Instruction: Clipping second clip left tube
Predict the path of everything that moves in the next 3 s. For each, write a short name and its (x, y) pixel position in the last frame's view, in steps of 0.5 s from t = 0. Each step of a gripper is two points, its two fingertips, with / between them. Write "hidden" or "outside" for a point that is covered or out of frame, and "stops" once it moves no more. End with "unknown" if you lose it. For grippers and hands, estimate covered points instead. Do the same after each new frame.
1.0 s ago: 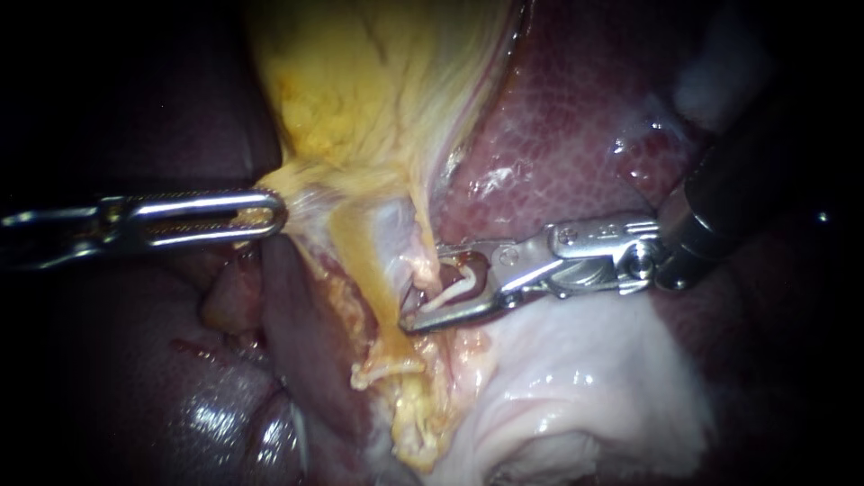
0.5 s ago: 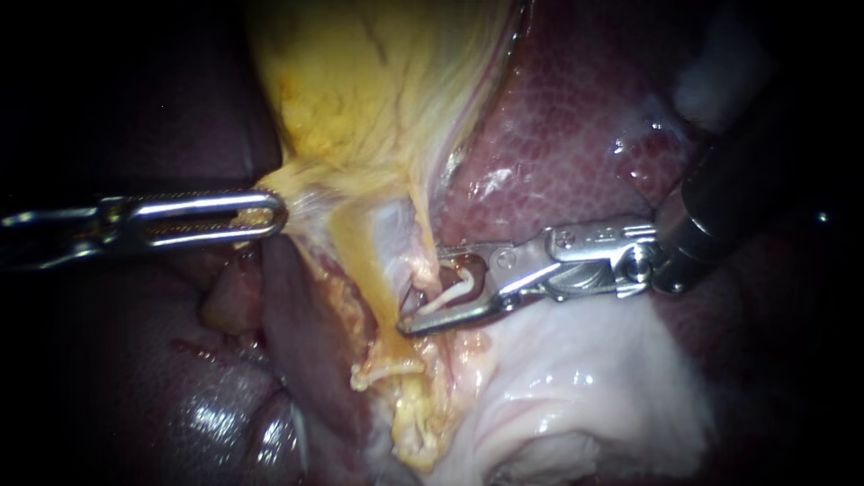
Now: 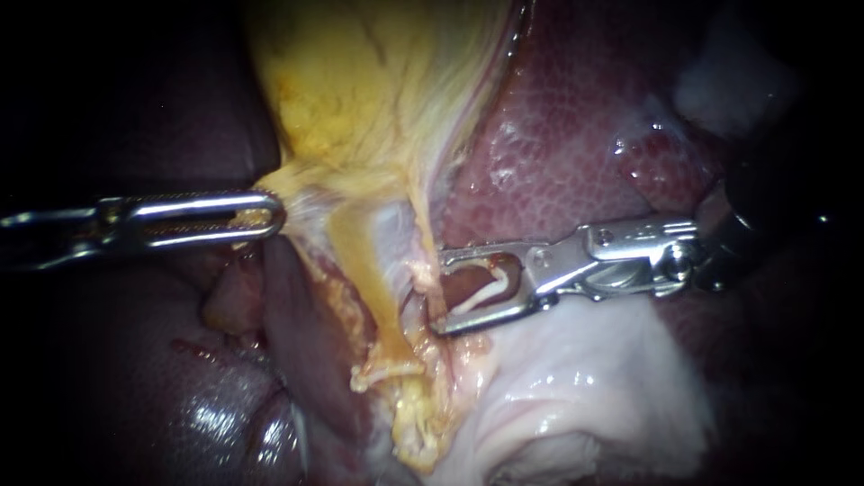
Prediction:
white surgical clip: (477, 282) (475, 298) (458, 319) (430, 336) (413, 364) (391, 373) (369, 382)
right gripper: (431, 258)/(435, 329) (427, 273)/(431, 347) (413, 293)/(416, 366) (398, 309)/(390, 380) (379, 340)/(372, 407) (353, 360)/(349, 403) (327, 379)/(325, 398)

